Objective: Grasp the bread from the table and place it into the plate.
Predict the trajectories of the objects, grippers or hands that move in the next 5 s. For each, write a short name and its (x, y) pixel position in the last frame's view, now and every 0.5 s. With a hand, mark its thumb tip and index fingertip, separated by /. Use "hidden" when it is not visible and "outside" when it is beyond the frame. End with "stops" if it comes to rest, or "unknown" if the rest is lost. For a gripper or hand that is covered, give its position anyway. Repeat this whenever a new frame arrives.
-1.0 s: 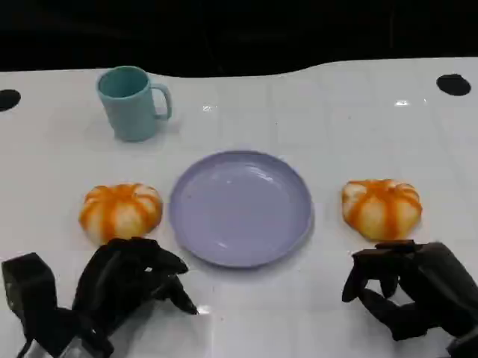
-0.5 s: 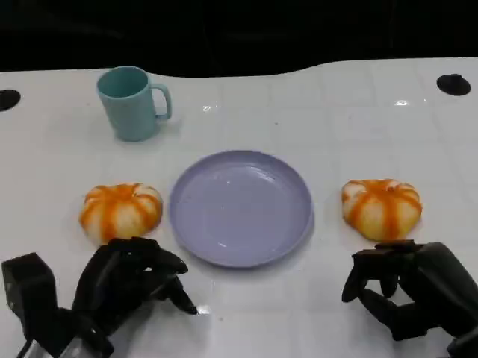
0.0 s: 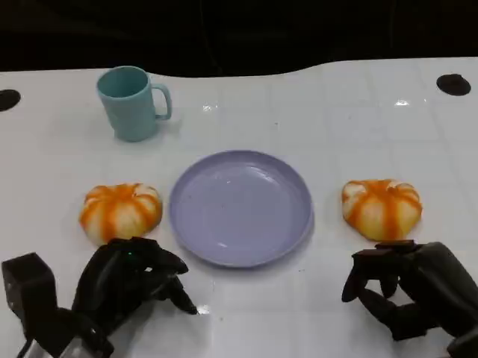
orange striped bread roll: (382, 209) (382, 209) (382, 209) (382, 209) (382, 209) (382, 209) (382, 209) (382, 208) (369, 198) (337, 173) (294, 180)
right robot hand: (360, 293)/(344, 300) (358, 278)/(337, 268) (362, 266)/(340, 234) (378, 257)/(358, 196) (386, 261)/(365, 179) (384, 257)/(361, 178) (383, 251)/(364, 179) (376, 245)/(361, 190) (360, 232)/(347, 187) (329, 209)/(315, 164) (292, 214)/(271, 171)

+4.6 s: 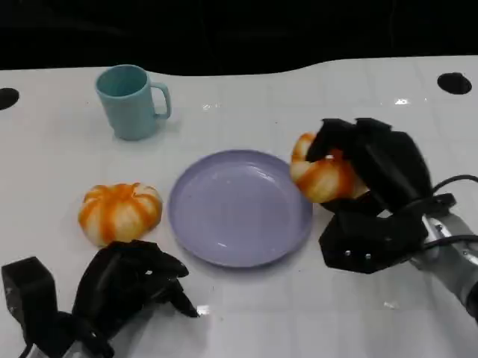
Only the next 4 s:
orange striped bread roll: (330, 168) (285, 183) (255, 193) (250, 201) (248, 214) stops
right robot hand: (323, 204)/(308, 159) (284, 216)/(261, 174) (258, 224)/(228, 178) (261, 225)/(231, 166) (274, 225)/(248, 154) (308, 236)/(284, 193) (346, 267)/(328, 271) (356, 292)/(341, 297) (357, 296)/(342, 299)

